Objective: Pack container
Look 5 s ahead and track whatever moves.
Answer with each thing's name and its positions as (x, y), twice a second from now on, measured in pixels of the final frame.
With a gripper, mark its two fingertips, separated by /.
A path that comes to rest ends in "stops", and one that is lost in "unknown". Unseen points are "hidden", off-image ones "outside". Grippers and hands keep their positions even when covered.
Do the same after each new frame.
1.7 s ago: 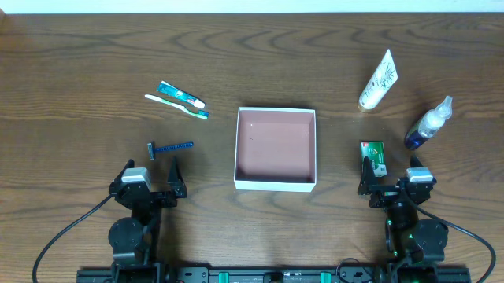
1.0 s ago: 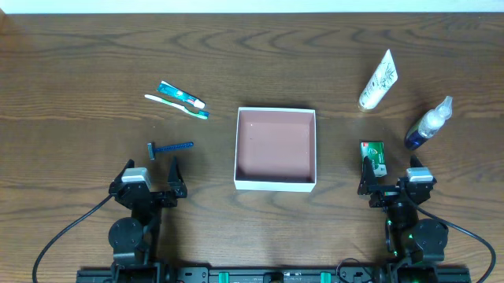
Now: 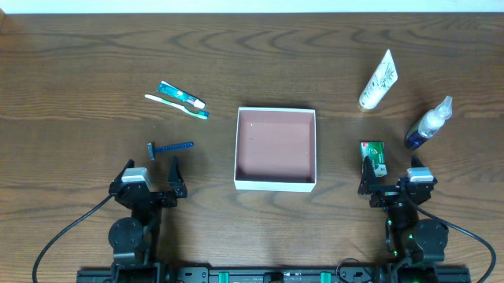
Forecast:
white lotion tube: (379, 82) (379, 82) (379, 82) (379, 82) (379, 82) (379, 82) (381, 79) (385, 62) (351, 72) (306, 89) (262, 106)
robot's right gripper: (370, 157)/(412, 157) (375, 156)/(418, 158) (378, 138)/(426, 133) (379, 48)/(429, 42) (378, 60)/(418, 58) (379, 73)/(404, 71) (390, 71)/(390, 71) (394, 60)/(394, 60) (366, 69)/(366, 69) (296, 89)/(296, 89) (272, 100)/(272, 100)

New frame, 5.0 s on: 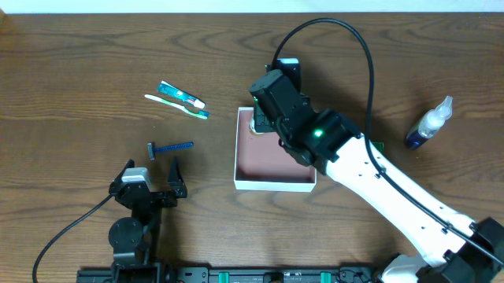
white lotion tube: (262, 106) (258, 108) (254, 110) (250, 112) stops
robot's right gripper: (272, 100)/(272, 100) (262, 105)/(262, 105) (259, 106)/(259, 106) (257, 104)/(257, 104) (247, 104)/(262, 103) (240, 102)/(260, 102) (237, 78)/(266, 74) (356, 57)/(402, 66) (421, 80)/(461, 102) (414, 92)/(454, 109) (427, 94)/(465, 114)

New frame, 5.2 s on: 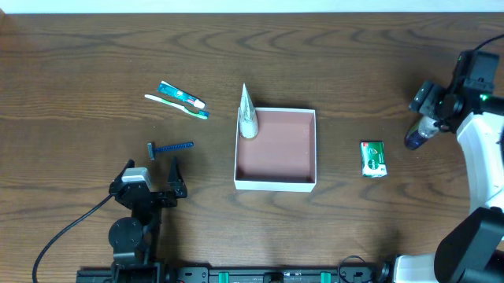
pump bottle with blue liquid: (428, 125) (424, 127) (421, 130) (413, 102) (337, 99) (283, 115) (273, 122) (269, 121) stops
white box with pink interior: (276, 149) (276, 149) (276, 149) (276, 149) (276, 149) (276, 149) (280, 145) (282, 142) (283, 138) stops
robot's right gripper: (423, 100)/(459, 118) (428, 106)/(449, 117) (434, 108)/(439, 111) (428, 80)/(434, 82) (344, 79)/(350, 79) (283, 98)/(289, 97) (275, 105)/(281, 105) (269, 105)/(275, 105) (261, 104)/(266, 103) (256, 109)/(262, 105) (252, 107)/(274, 96)

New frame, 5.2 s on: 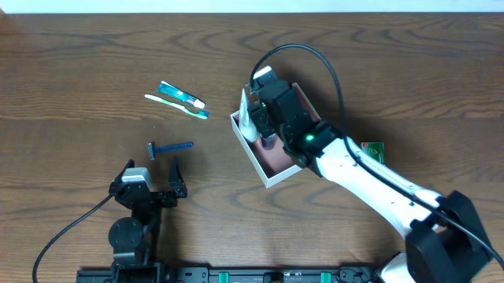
white lotion tube: (247, 118) (247, 118) (247, 118) (247, 118) (246, 118) (247, 118) (247, 117) (248, 117) (248, 116) (248, 112) (249, 107)
robot's right gripper: (255, 104)/(277, 92) (285, 100)/(305, 95) (283, 111)/(301, 107) (275, 108)/(291, 104) (283, 109)/(304, 103) (298, 107)/(317, 103) (311, 107)/(323, 104) (316, 111)/(316, 111) (318, 116)/(318, 116) (321, 124)/(321, 124) (317, 126)/(319, 127)

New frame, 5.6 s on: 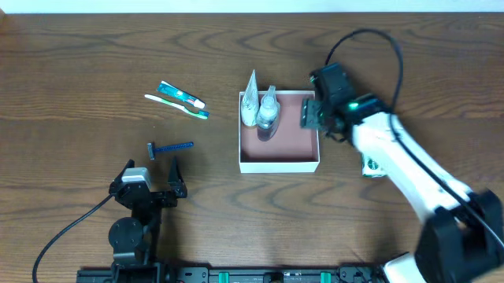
green soap box: (373, 159) (373, 159) (373, 159) (371, 157) (367, 153) (366, 153) (366, 152) (364, 151) (359, 116) (312, 123) (290, 134)
robot's right gripper: (310, 109)/(339, 112) (357, 107)/(393, 111) (356, 147)/(388, 149) (352, 163)/(383, 165) (352, 157)/(382, 159) (355, 150)/(379, 153) (355, 148)/(377, 151) (359, 147)/(372, 149) (354, 108)/(367, 109) (303, 116)/(316, 114) (275, 144)/(287, 137)

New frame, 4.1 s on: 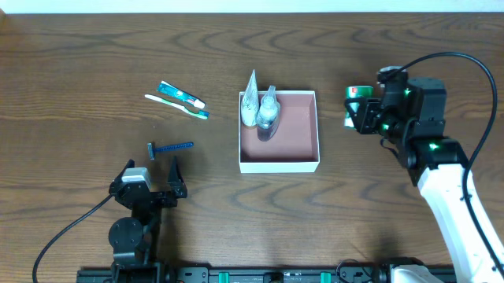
green soap box: (358, 107) (300, 127) (287, 135) (275, 141) (267, 144) (264, 146) stops
robot's right gripper: (351, 101)/(364, 102) (293, 123)/(306, 120) (274, 146)/(286, 138) (267, 141)/(277, 131) (258, 147)/(266, 136) (258, 147)/(266, 137) (253, 151)/(267, 132) (252, 153)/(267, 132) (254, 157)/(271, 133) (322, 121)/(363, 123) (372, 112)/(408, 132)

